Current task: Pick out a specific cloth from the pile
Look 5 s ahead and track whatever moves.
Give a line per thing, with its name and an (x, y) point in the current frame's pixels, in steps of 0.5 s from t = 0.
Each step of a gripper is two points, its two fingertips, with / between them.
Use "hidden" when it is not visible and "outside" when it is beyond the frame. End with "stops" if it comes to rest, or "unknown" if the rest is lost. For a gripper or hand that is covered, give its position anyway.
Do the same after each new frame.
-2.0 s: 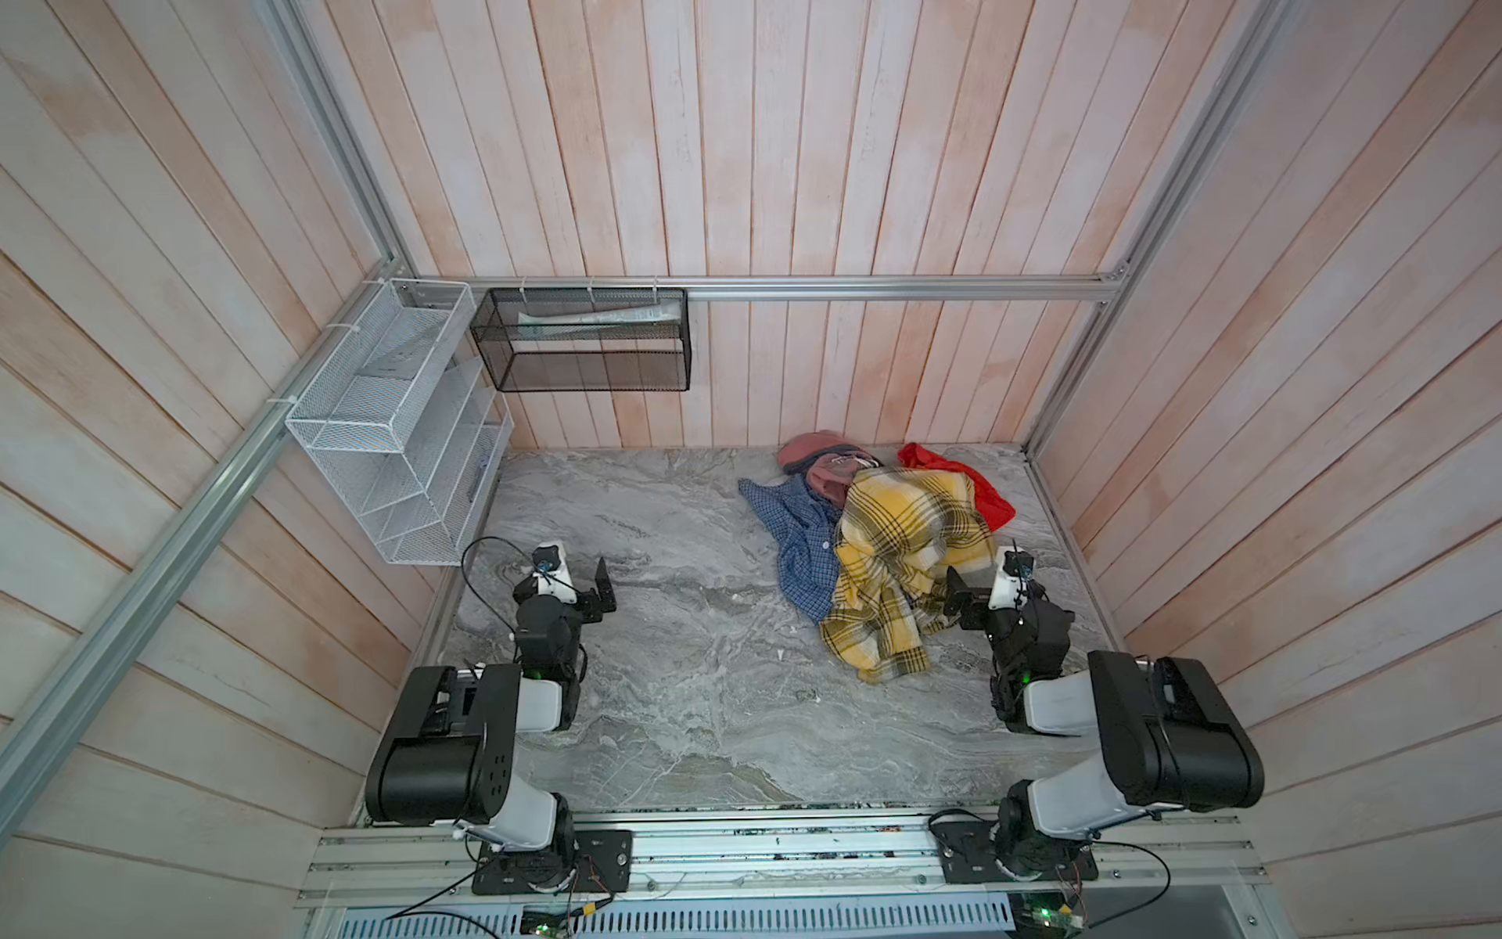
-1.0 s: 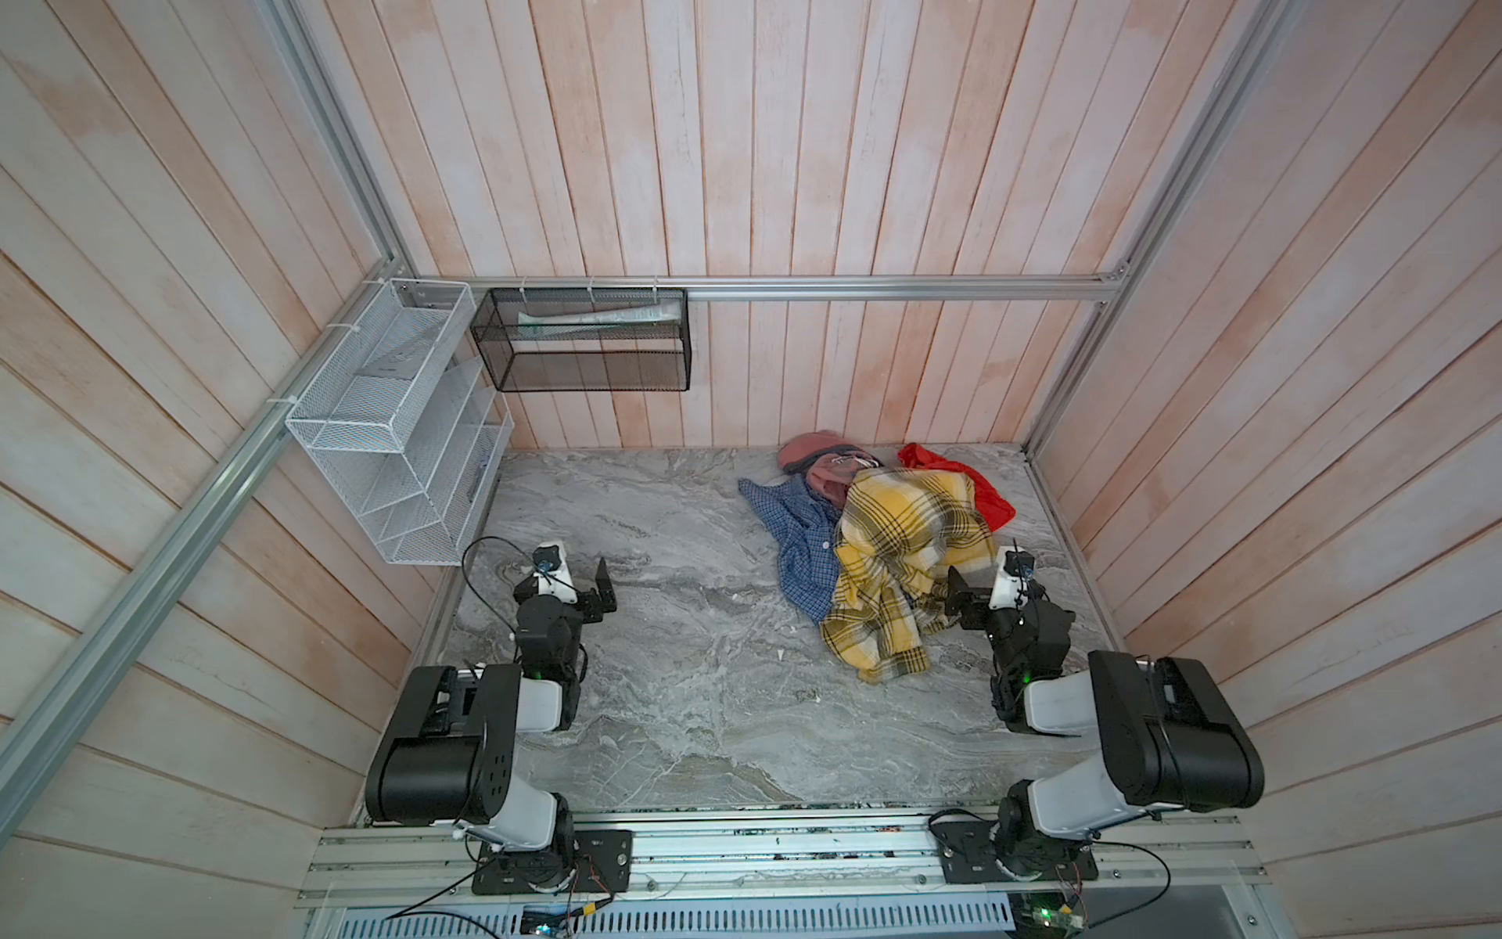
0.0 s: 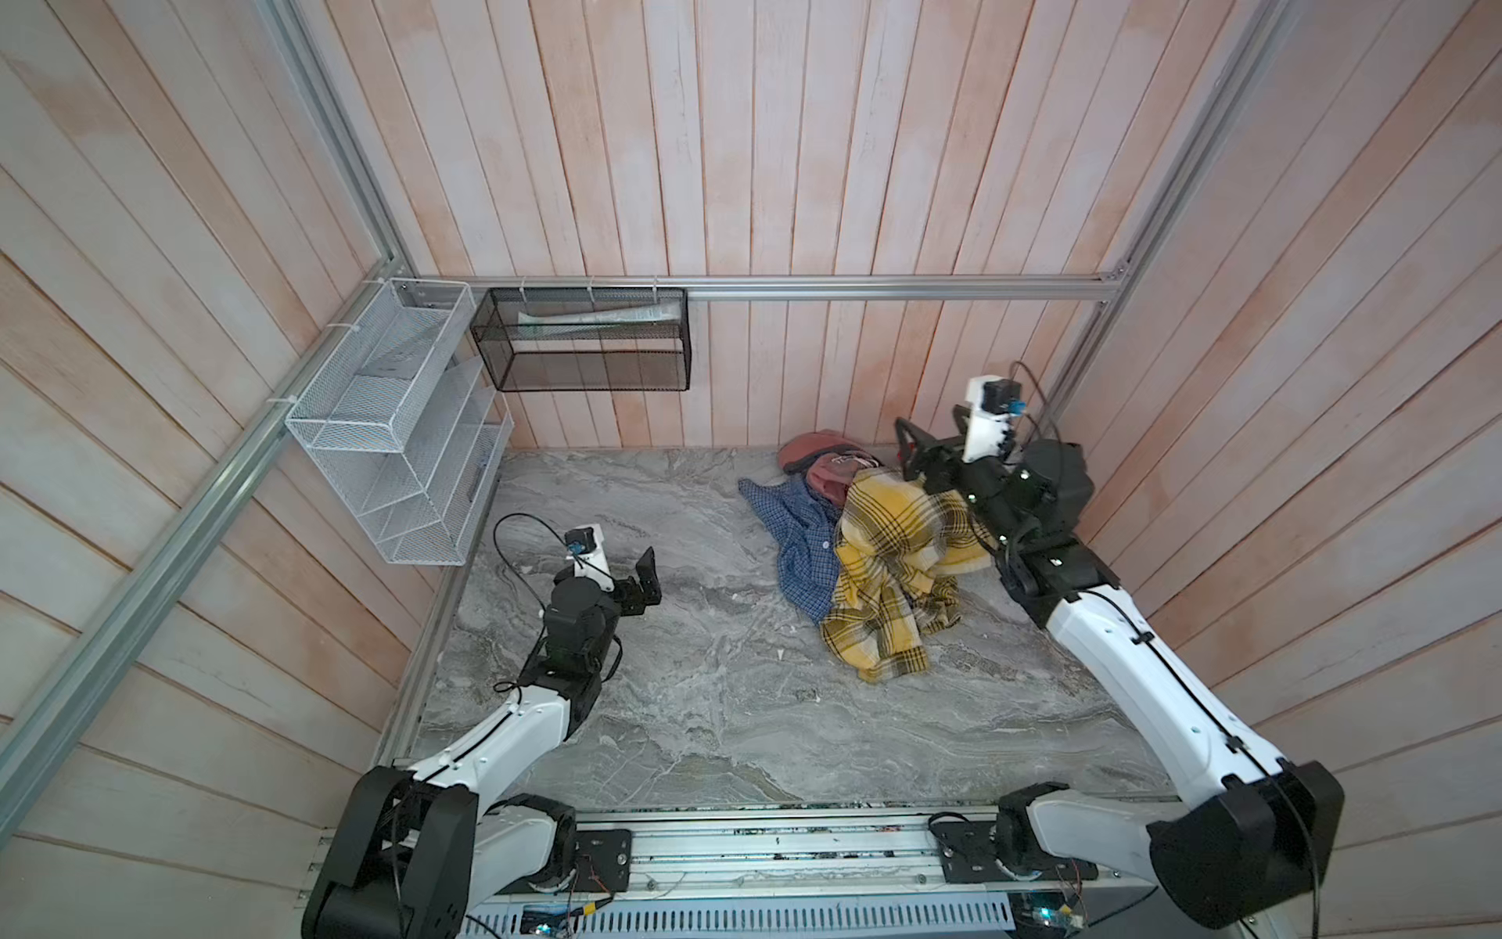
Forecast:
blue checked shirt: (800, 542) (800, 542) (800, 542) (800, 542) (800, 542) (798, 542) (796, 523) (782, 491) (762, 506) (795, 560) (802, 577)
left gripper: (587, 545)/(650, 547) (563, 552)/(627, 549) (559, 563)/(622, 559) (559, 563)/(620, 561) (559, 565)/(620, 563) (559, 566)/(620, 566) (559, 568)/(620, 568) (574, 566)/(635, 568) (632, 542)/(686, 544) (691, 514)/(734, 518) (760, 534)/(792, 551)
right gripper: (899, 420)/(967, 411) (753, 538)/(791, 516) (765, 556)/(796, 531) (779, 561)/(805, 538) (793, 563)/(805, 551) (800, 544)/(809, 537) (805, 516)/(814, 509) (787, 451)/(797, 446) (771, 457)/(780, 452) (807, 519)/(814, 514) (799, 545)/(808, 538)

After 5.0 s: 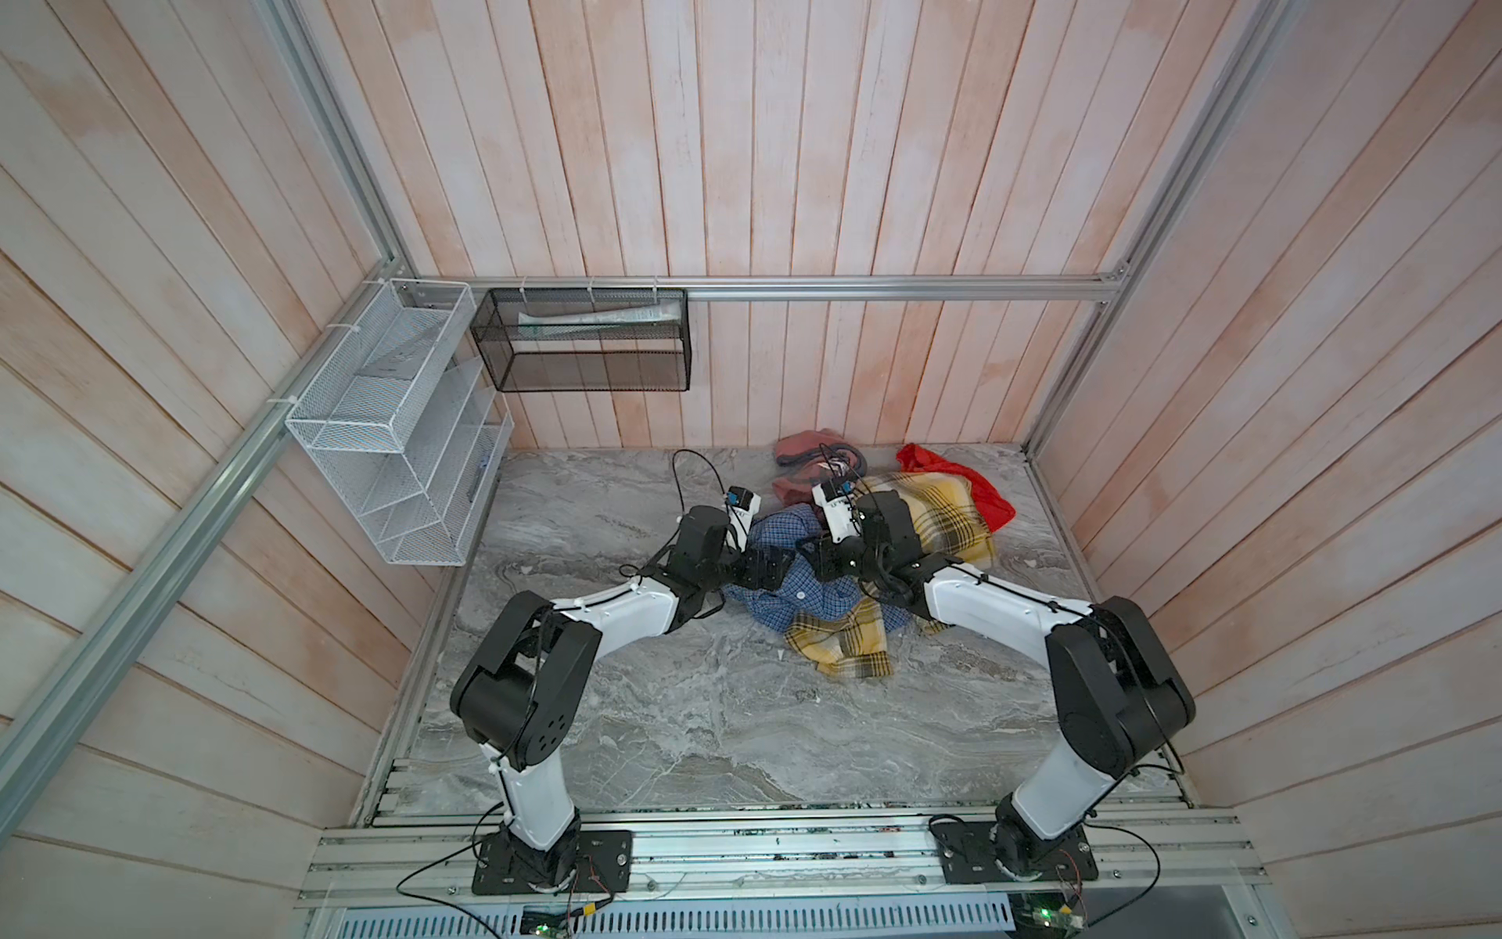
blue checked shirt: (803, 577) (807, 582) (794, 578) (733, 513) (704, 458) (674, 454) (599, 449) (543, 447) (542, 430) (557, 478) (575, 585)
left gripper: (765, 535)/(796, 554) (772, 556)/(789, 570) (763, 561)/(770, 568) (702, 483)/(711, 487) (670, 403)/(680, 408) (641, 380)/(653, 385) (580, 337)/(593, 342) (523, 300)/(537, 304) (491, 273)/(505, 277) (515, 364)/(528, 368) (544, 514)/(556, 519)
right gripper: (798, 547)/(807, 540) (810, 540)/(821, 533) (831, 561)/(849, 543) (836, 564)/(845, 557) (838, 568)/(845, 561) (835, 564)/(842, 558) stops

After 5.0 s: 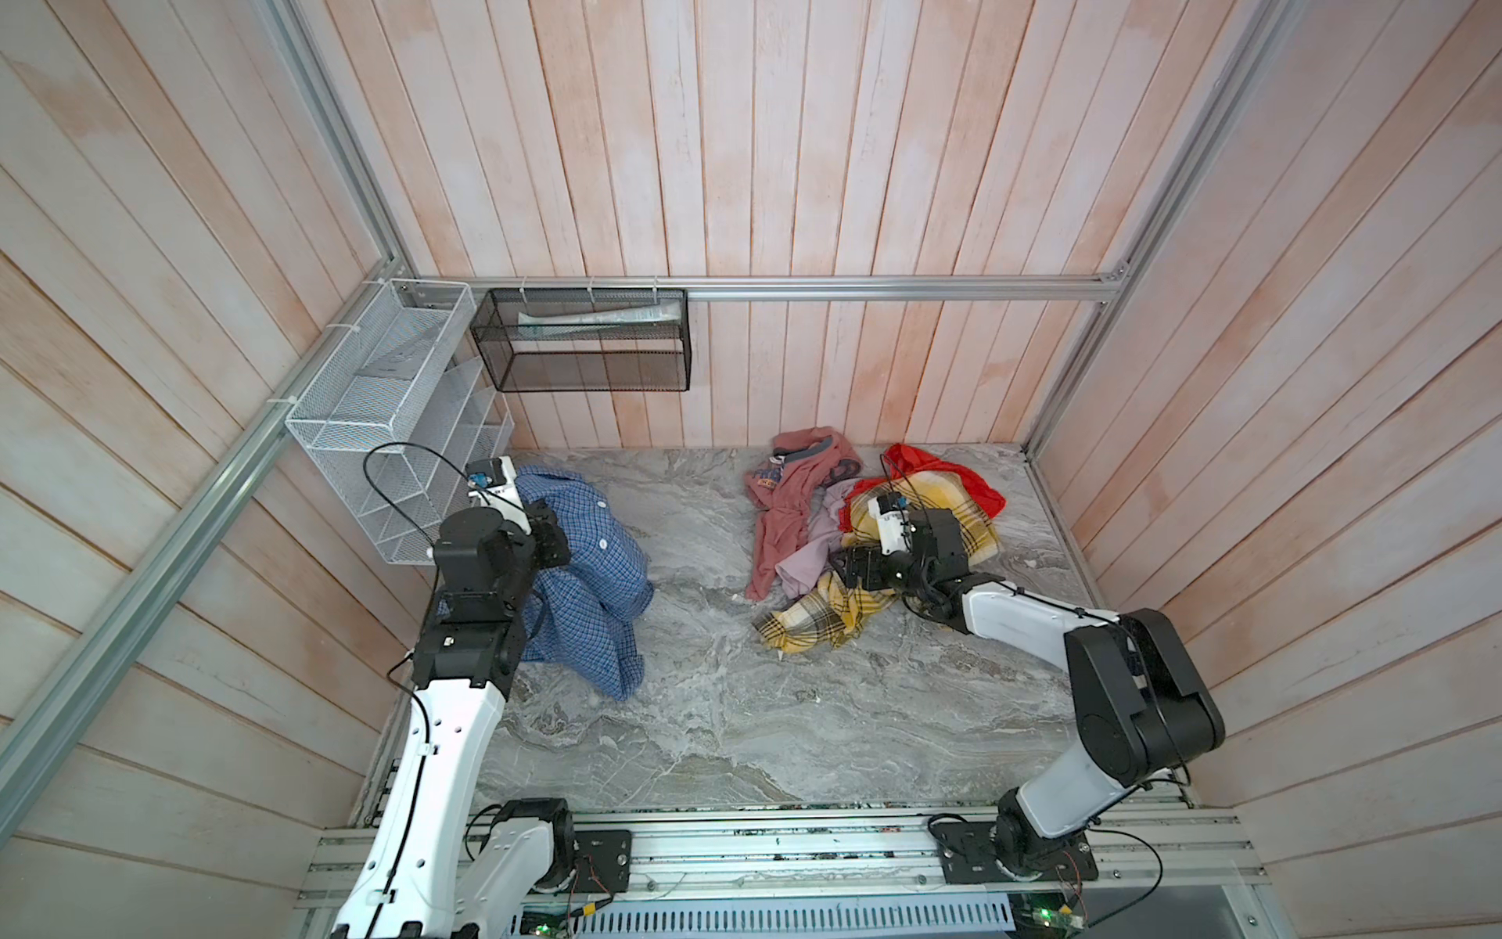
blue checked shirt: (575, 582) (581, 624) (582, 639) (578, 641) (573, 641) (577, 625) (598, 607) (608, 565) (600, 517) (581, 490) (607, 525)
left gripper: (542, 512)/(554, 516) (567, 549)/(579, 554) (576, 570)/(596, 583) (589, 573)/(623, 589) (610, 634)/(644, 656) (627, 638)/(642, 647) (629, 600)/(641, 605) (606, 524)/(618, 529) (571, 458)/(582, 463) (548, 412)/(560, 416) (574, 486)/(586, 490)

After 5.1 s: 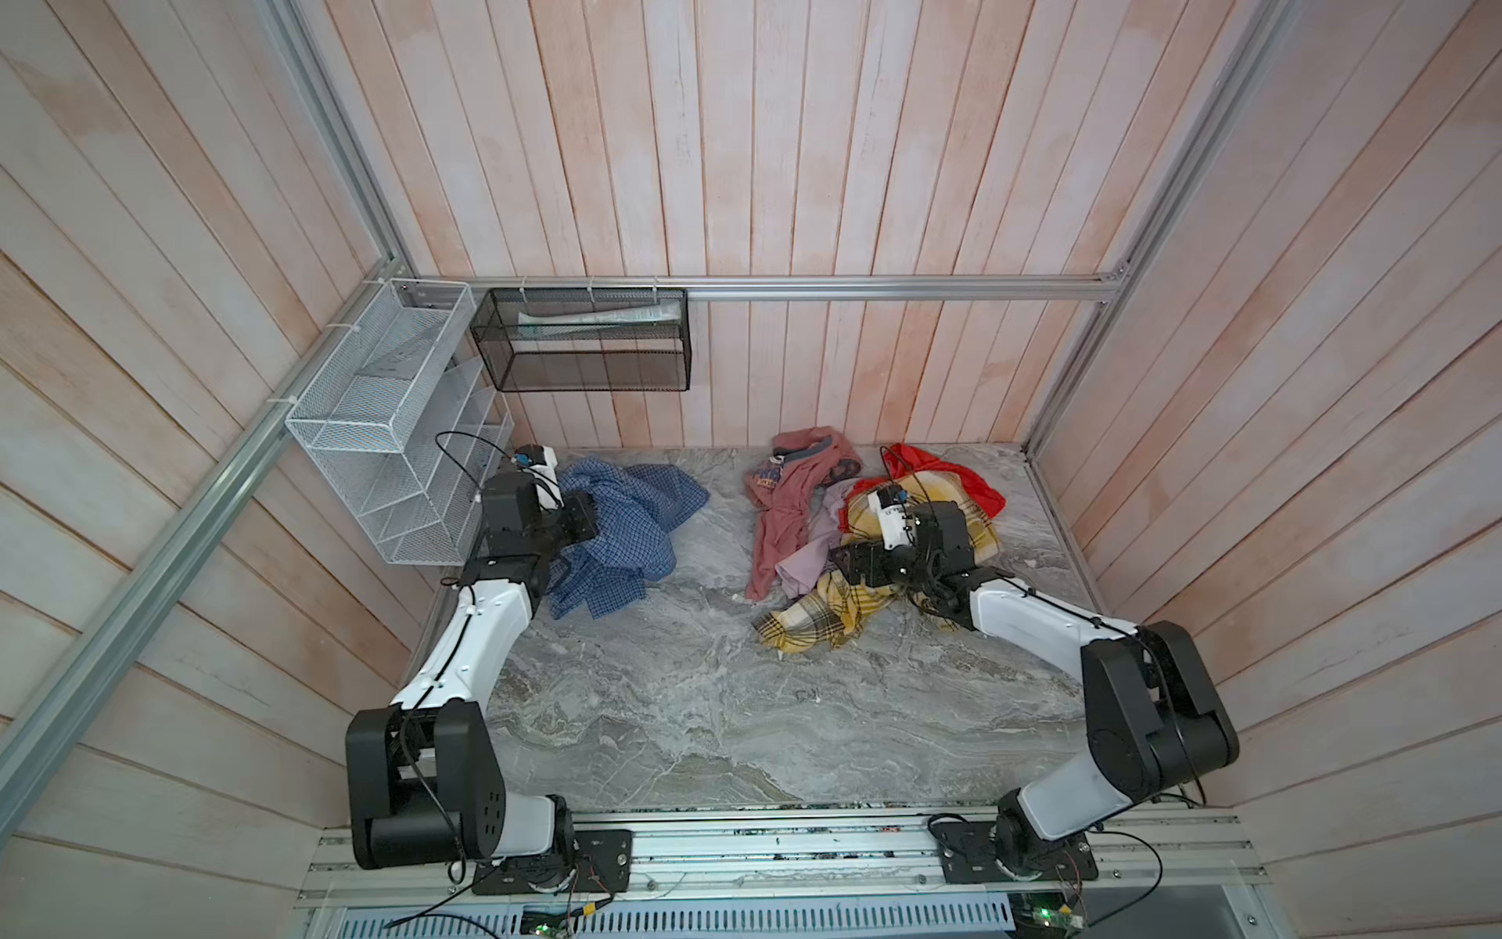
left gripper: (580, 502)/(591, 507) (586, 529)/(607, 541) (589, 547)/(620, 567) (588, 547)/(628, 565) (568, 548)/(620, 557) (585, 564)/(642, 569) (584, 575)/(650, 577) (549, 573)/(627, 571) (522, 579)/(594, 575) (538, 565)/(604, 563) (540, 563)/(605, 561)
right gripper: (831, 554)/(838, 549) (837, 550)/(852, 542) (844, 545)/(869, 534) (882, 536)/(934, 523) (939, 540)/(1002, 532) (954, 567)/(1017, 562) (960, 578)/(1023, 575) (954, 563)/(1015, 563) stops

